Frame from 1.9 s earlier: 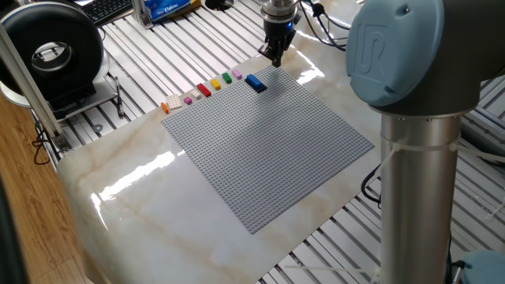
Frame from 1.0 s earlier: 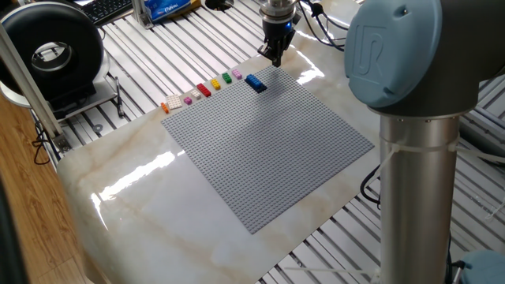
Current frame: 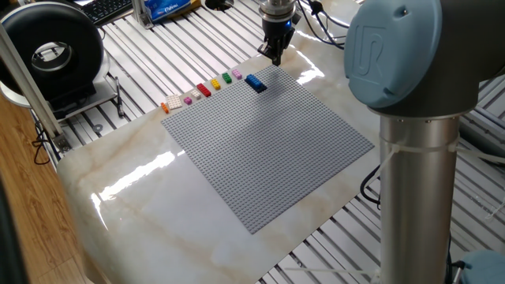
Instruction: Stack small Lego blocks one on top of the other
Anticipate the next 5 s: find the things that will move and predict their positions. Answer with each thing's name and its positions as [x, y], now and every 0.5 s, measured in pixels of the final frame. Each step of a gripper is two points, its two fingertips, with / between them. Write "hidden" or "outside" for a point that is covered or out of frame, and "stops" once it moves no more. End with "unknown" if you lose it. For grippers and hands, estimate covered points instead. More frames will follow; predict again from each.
gripper: [275, 65]/[275, 65] [275, 65]/[275, 64] [275, 64]/[275, 64] [275, 63]/[276, 63] [276, 63]/[276, 62] [275, 64]/[275, 63] [271, 64]/[272, 63] [266, 60]/[270, 57] [259, 58]/[261, 56] [265, 57]/[265, 57] [277, 61]/[277, 61]

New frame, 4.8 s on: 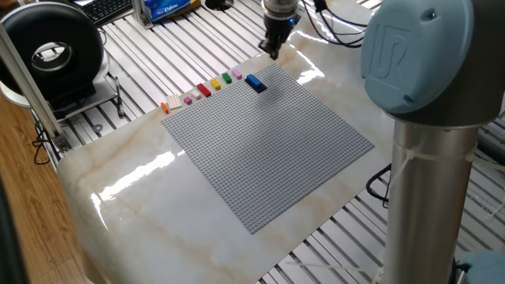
gripper: [273, 59]/[273, 59] [283, 64]/[283, 64] [284, 67]/[284, 66] [282, 68]/[283, 68] [279, 69]/[280, 69] [276, 70]/[276, 70] [277, 69]/[280, 67] [270, 65]/[274, 62] [251, 64]/[257, 60] [238, 66]/[246, 61] [230, 70]/[239, 65]

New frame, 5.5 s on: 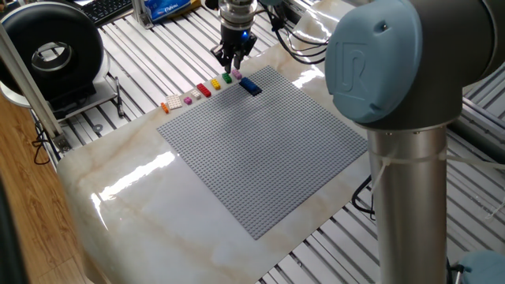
pink Lego brick: [237, 74] [237, 74] [237, 74] [238, 74] [238, 74] [239, 73] [240, 72] [242, 71] [245, 73] [249, 78] [250, 80]
gripper: [226, 71]/[236, 67] [228, 73]/[237, 69] [229, 74]/[238, 69] [231, 75]/[240, 71] [233, 75]/[238, 73] [237, 75]/[237, 75] [237, 71]/[237, 71] [239, 71]/[239, 71] [244, 74]/[244, 74] [246, 78]/[246, 78] [247, 80]/[247, 80]

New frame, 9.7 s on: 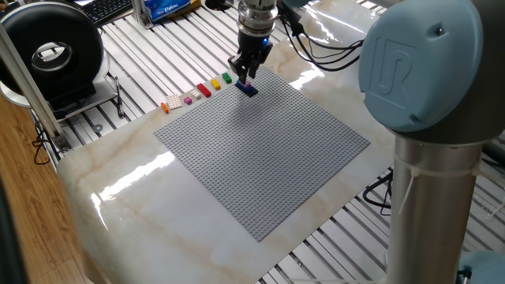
gripper: [242, 82]/[249, 77] [245, 79]/[245, 79] [245, 82]/[246, 81] [245, 83]/[245, 83] [247, 82]/[247, 82] [242, 78]/[246, 76] [227, 71]/[239, 66] [221, 72]/[234, 66] [217, 74]/[229, 69] [216, 75]/[229, 71] [218, 77]/[229, 74]

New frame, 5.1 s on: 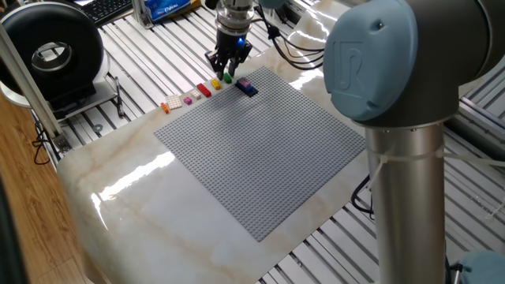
green Lego brick: [226, 77] [227, 78] [228, 77] [229, 77] [235, 72] [241, 72] [245, 75] stops
gripper: [219, 78]/[230, 74] [222, 80]/[230, 77] [227, 80]/[228, 79] [227, 78]/[227, 77] [232, 72]/[232, 72] [239, 73]/[240, 73] [243, 77]/[243, 77] stops

